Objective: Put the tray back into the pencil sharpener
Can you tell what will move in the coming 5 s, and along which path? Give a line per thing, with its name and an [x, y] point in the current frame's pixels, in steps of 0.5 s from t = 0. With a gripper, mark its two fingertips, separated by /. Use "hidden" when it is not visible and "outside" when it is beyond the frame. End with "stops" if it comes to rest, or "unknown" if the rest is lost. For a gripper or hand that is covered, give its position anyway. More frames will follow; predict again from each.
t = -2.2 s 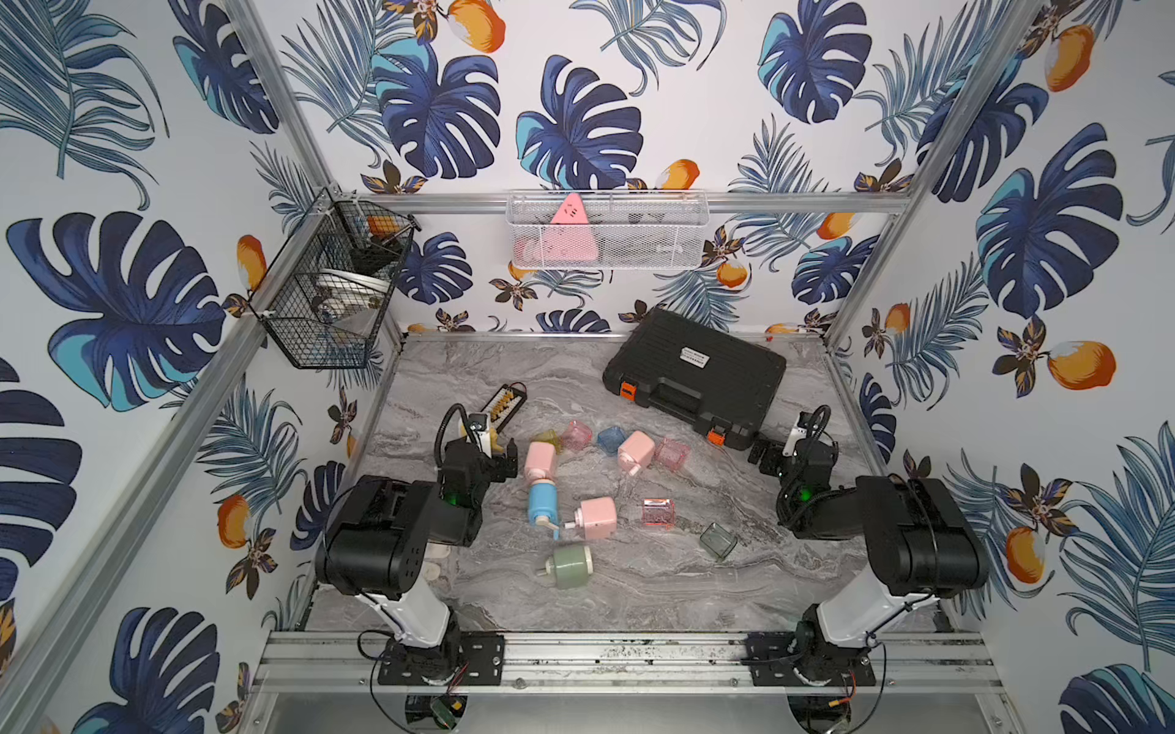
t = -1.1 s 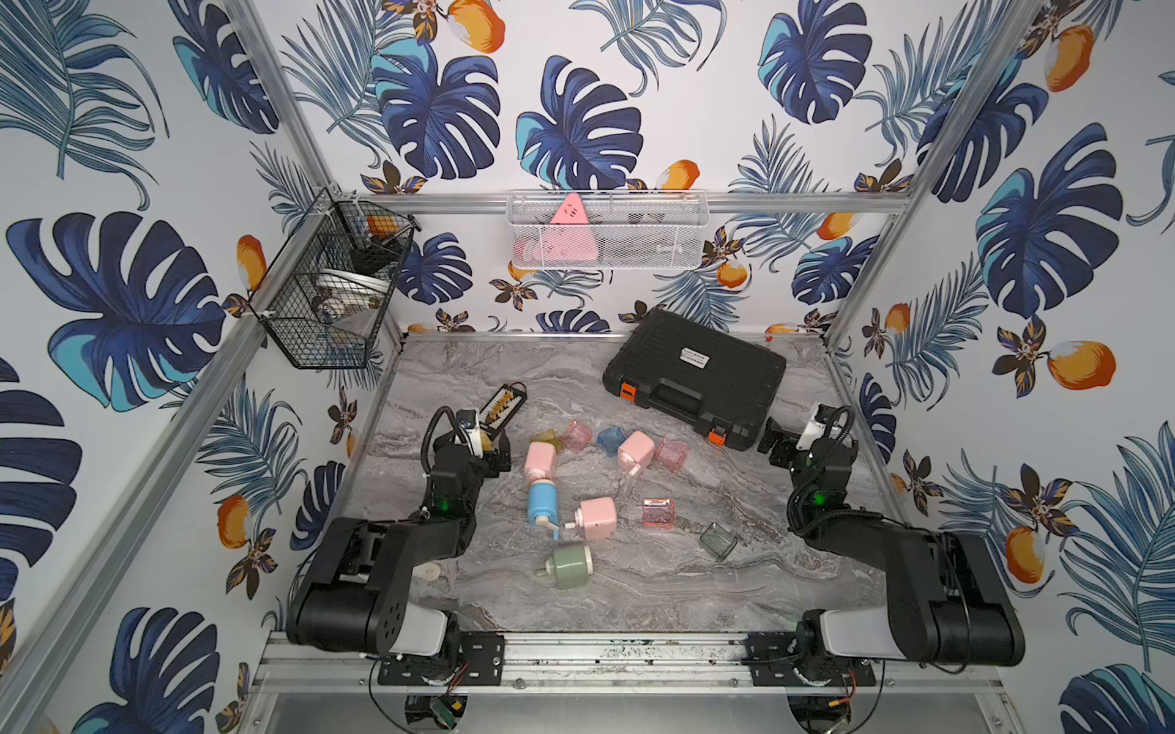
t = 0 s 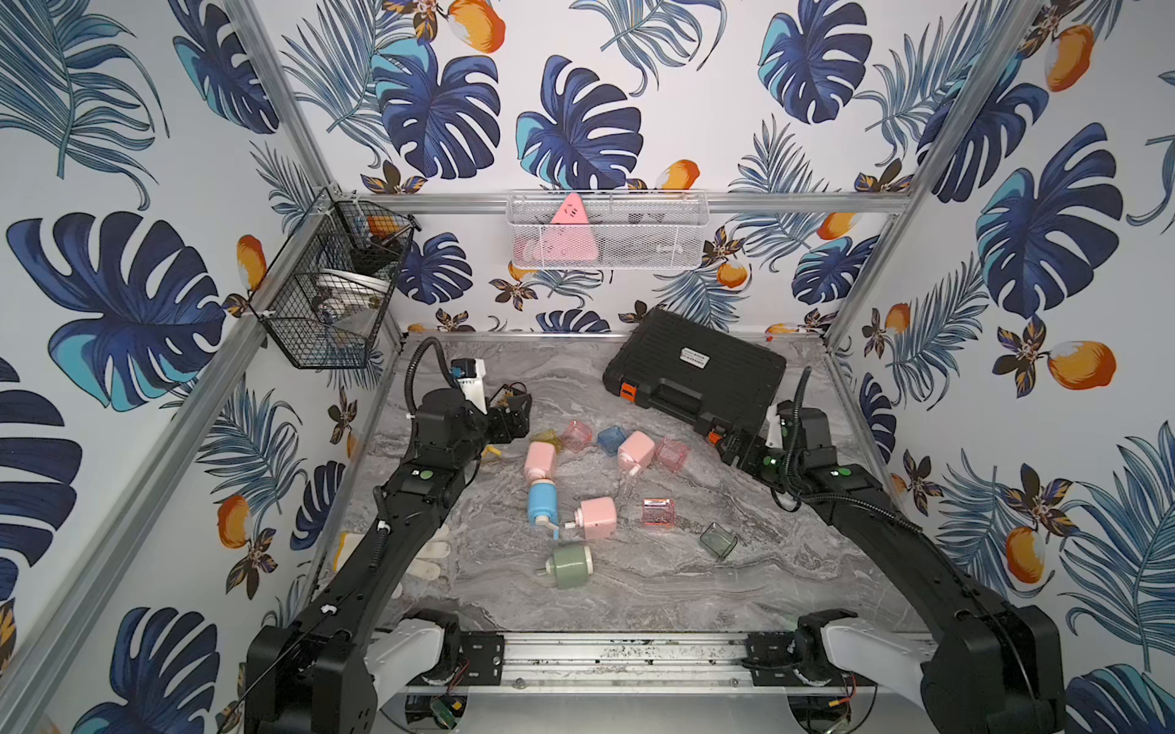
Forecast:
pink pencil sharpener: [595, 517] [595, 517] [595, 517] [595, 517] [595, 517] [595, 517] [597, 516] [599, 515] [607, 514] [617, 516] [622, 519]
left gripper: [518, 393]/[527, 418] [563, 425]/[563, 454] [576, 451]/[589, 475] [585, 468]/[593, 495] [593, 485]/[596, 515] [599, 496]/[599, 528] [600, 498]/[600, 532] [599, 499]/[599, 531] [607, 498]/[609, 529] [617, 500]/[617, 531] [622, 502]/[623, 532]
right gripper: [720, 457]/[729, 433] [687, 484]/[693, 464] [666, 516]/[668, 501] [666, 520]/[667, 505] [665, 524]/[665, 509] [665, 528]/[665, 513] [668, 530]/[668, 515] [672, 528]/[672, 514] [675, 527]/[675, 514] [672, 528]/[673, 515] [665, 527]/[666, 515]

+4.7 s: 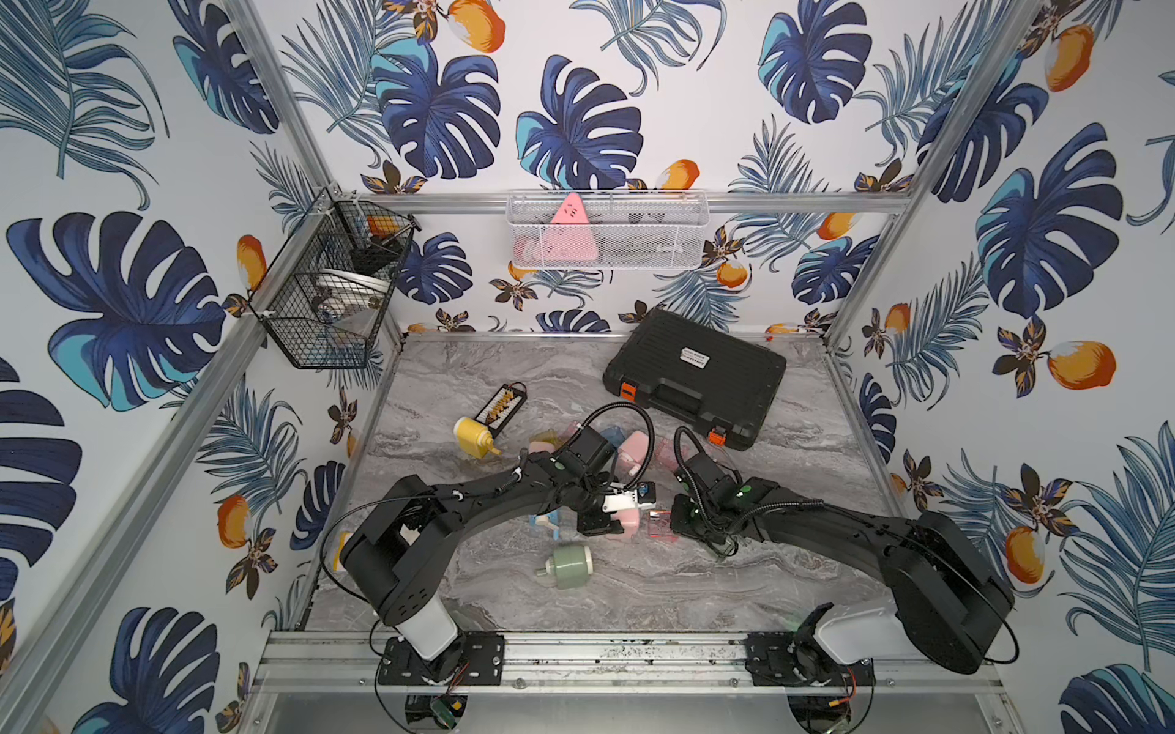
pink pencil sharpener: [621, 517] [622, 519] [624, 519] [624, 519] [624, 519] [624, 519] [624, 519] [624, 519] [621, 501] [606, 468] [577, 434]
clear pink tray: [661, 525] [652, 523] [645, 521] [641, 521] [639, 523] [636, 523] [633, 522] [632, 521] [628, 503] hidden hidden
left gripper: [621, 501]/[621, 532] [622, 503]/[624, 532] [624, 503]/[626, 532] [624, 503]/[626, 532] [624, 503]/[626, 532] [624, 503]/[626, 533] [624, 503]/[626, 534] [624, 503]/[626, 534] [617, 484]/[622, 517] [602, 457]/[621, 479] [567, 425]/[592, 433]
right gripper: [670, 528]/[672, 516] [661, 527]/[663, 514] [654, 525]/[656, 512] [650, 525]/[654, 512] [665, 518]/[671, 509] [655, 520]/[660, 511] [647, 521]/[651, 512] [652, 517]/[657, 506] [692, 506]/[698, 494] stops

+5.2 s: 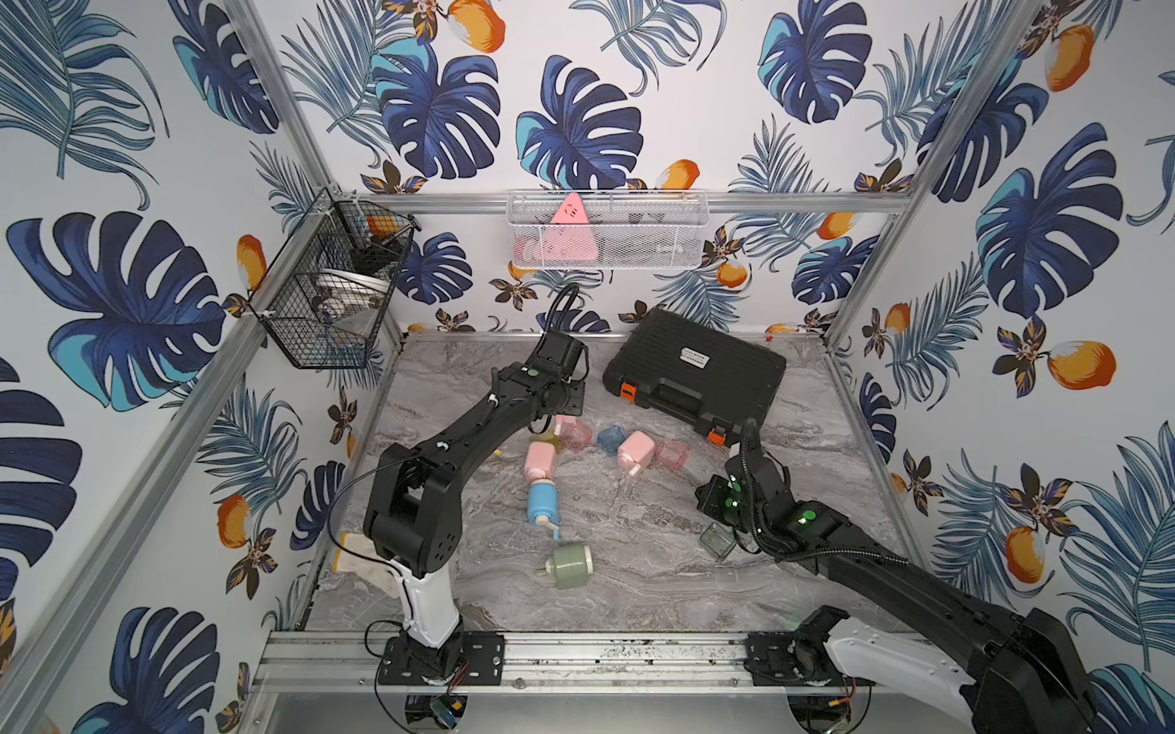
clear pink tray: [670, 453] [670, 453] [670, 453] [670, 453] [670, 453] [670, 453] [670, 453] [671, 454] [673, 464] [670, 485] [659, 513]
left gripper: [553, 413]/[580, 415] [557, 402]/[585, 404] [552, 401]/[581, 403] [550, 399]/[584, 401] [542, 386]/[579, 389] [535, 393]/[554, 404] [528, 397]/[537, 420] [514, 390]/[521, 417] [509, 389]/[516, 417] [514, 390]/[520, 418] [538, 394]/[536, 426]
right gripper: [696, 499]/[701, 486] [698, 501]/[703, 488] [697, 503]/[702, 490] [695, 504]/[700, 491] [689, 498]/[697, 486] [683, 480]/[690, 467] [677, 460]/[683, 450] [671, 460]/[678, 451] [673, 472]/[678, 461] [672, 496]/[674, 482] [659, 523]/[659, 508]

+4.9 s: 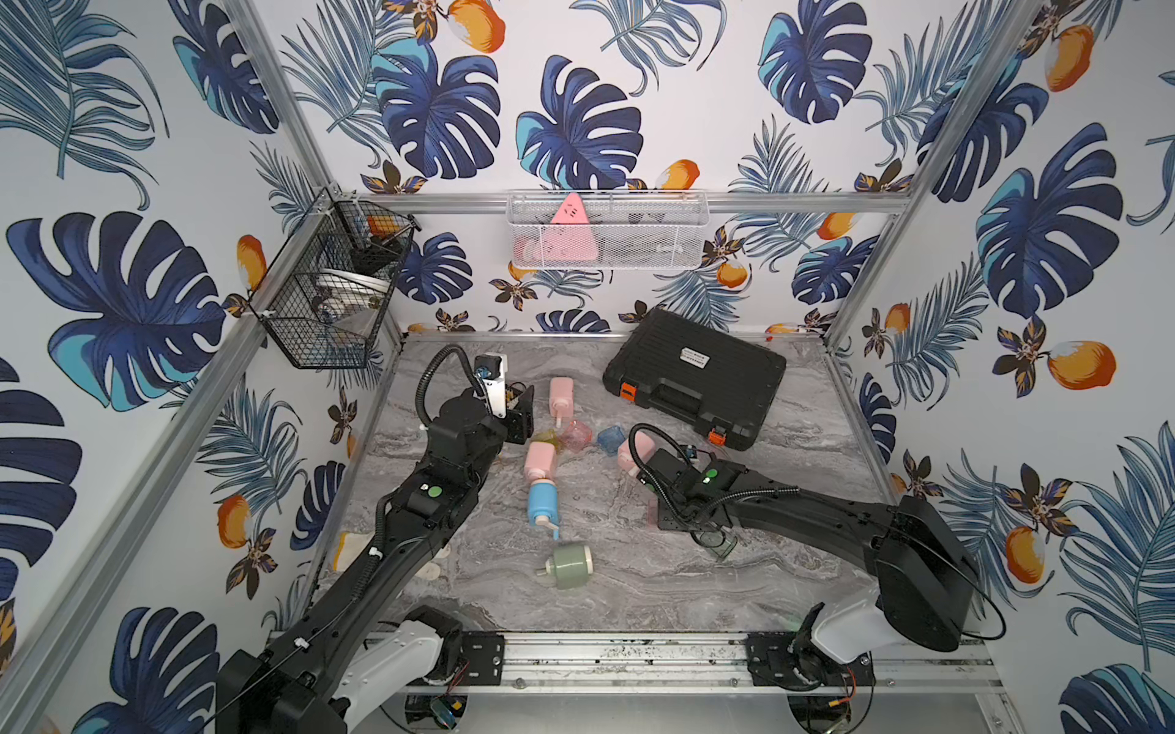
pink pencil sharpener: [635, 451] [635, 451] [635, 451] [635, 451] [635, 451] [635, 451] [635, 451] [635, 454] [624, 489] [622, 515] [628, 520]
left gripper: [531, 391]/[531, 422] [560, 404]/[551, 439] [589, 422]/[571, 455] [635, 442]/[650, 466] [632, 441]/[655, 466] [627, 440]/[657, 465] [625, 443]/[651, 464] [623, 446]/[647, 466] [620, 474]/[630, 501] [626, 497]/[626, 528] [630, 502]/[630, 531]
right gripper: [661, 521]/[661, 506] [655, 528]/[655, 514] [659, 528]/[659, 512] [698, 528]/[701, 508] [713, 531]/[715, 507] [725, 533]/[725, 508] [725, 534]/[725, 508] [724, 534]/[725, 508] [702, 532]/[704, 511] [684, 525]/[687, 511] [674, 519]/[678, 509]

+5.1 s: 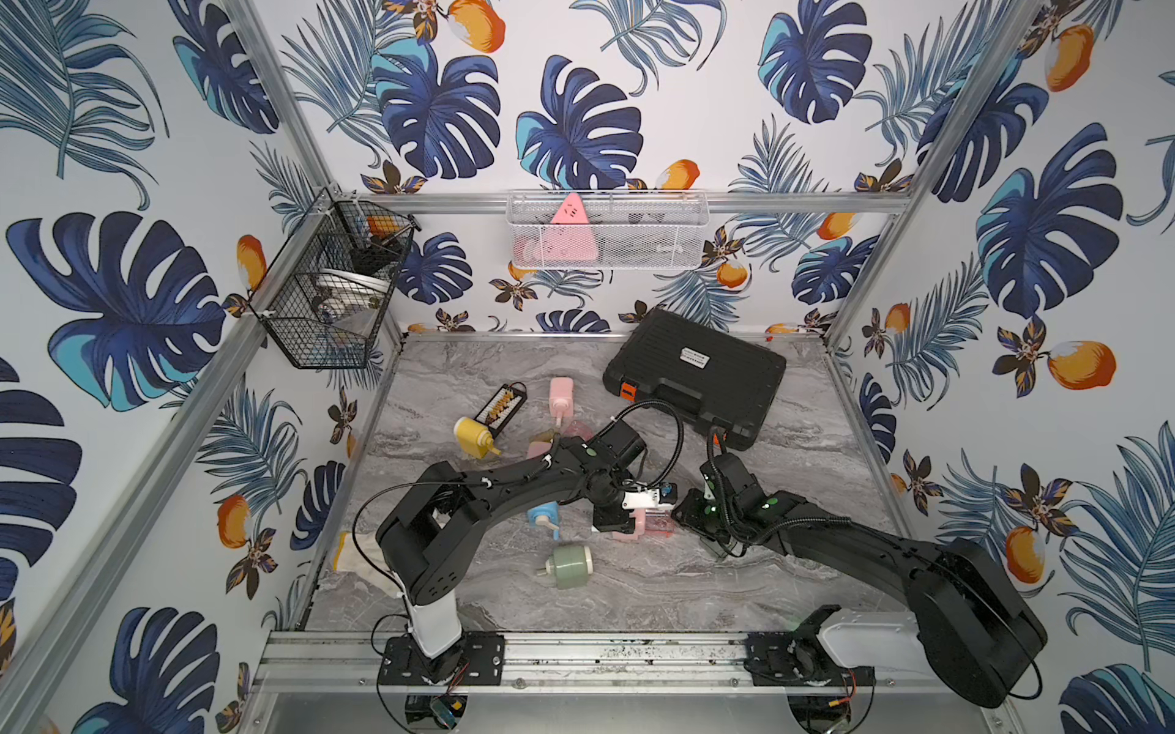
pink pencil sharpener: [630, 521] [630, 520] [632, 519] [632, 517] [634, 513] [635, 512] [635, 512] [635, 512] [635, 512] [636, 507] [636, 476]
clear pink tray: [659, 521] [656, 521] [652, 521] [653, 520] [655, 519] [654, 519] [655, 517] [652, 516] [644, 514] [643, 509] [644, 490]
left gripper: [632, 503]/[632, 532] [632, 503]/[632, 532] [633, 503]/[633, 532] [634, 501]/[635, 529] [636, 497]/[638, 525] [637, 495]/[639, 525] [637, 495]/[639, 525] [637, 495]/[639, 525] [637, 495]/[639, 525] [637, 491]/[640, 520] [635, 462]/[645, 490]
right gripper: [672, 517]/[676, 508] [665, 521]/[671, 512] [661, 523]/[666, 514] [666, 521]/[670, 512] [665, 521]/[669, 511] [662, 519]/[668, 509] [671, 513]/[677, 504] [666, 516]/[671, 506] [657, 516]/[661, 506] [663, 512]/[669, 503] [696, 497]/[702, 488]

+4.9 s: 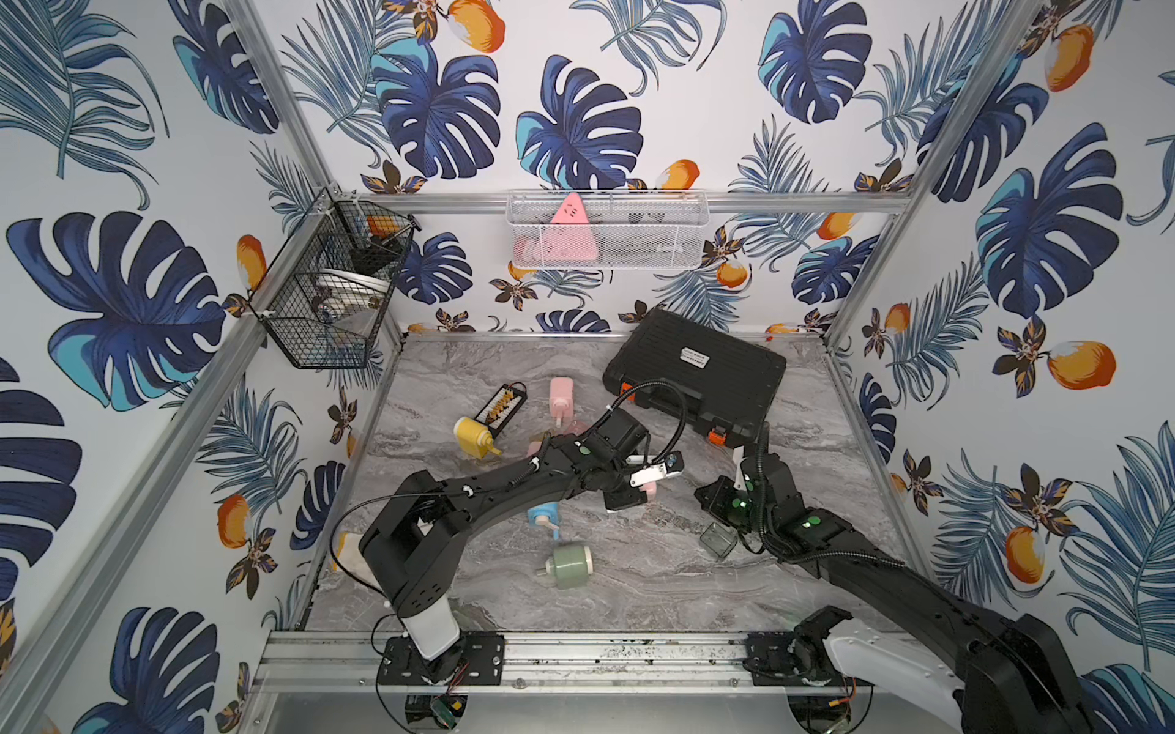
pink pencil sharpener: [637, 488] [633, 429] [604, 402] stops
left gripper: [637, 473]/[644, 503] [628, 417]/[646, 437] [593, 394]/[619, 404] [591, 393]/[617, 402] [589, 395]/[615, 404] [586, 396]/[617, 405] [584, 387]/[618, 398] [583, 389]/[603, 409] [588, 402]/[585, 432] [595, 413]/[578, 446] [596, 414]/[578, 448]
right gripper: [694, 497]/[699, 488] [705, 497]/[711, 488] [707, 499]/[712, 490] [707, 497]/[712, 488] [709, 496]/[714, 486] [712, 497]/[718, 488] [715, 499]/[721, 490] [703, 505]/[709, 492] [691, 521]/[697, 507] [686, 530]/[692, 517] [680, 529]/[688, 516]

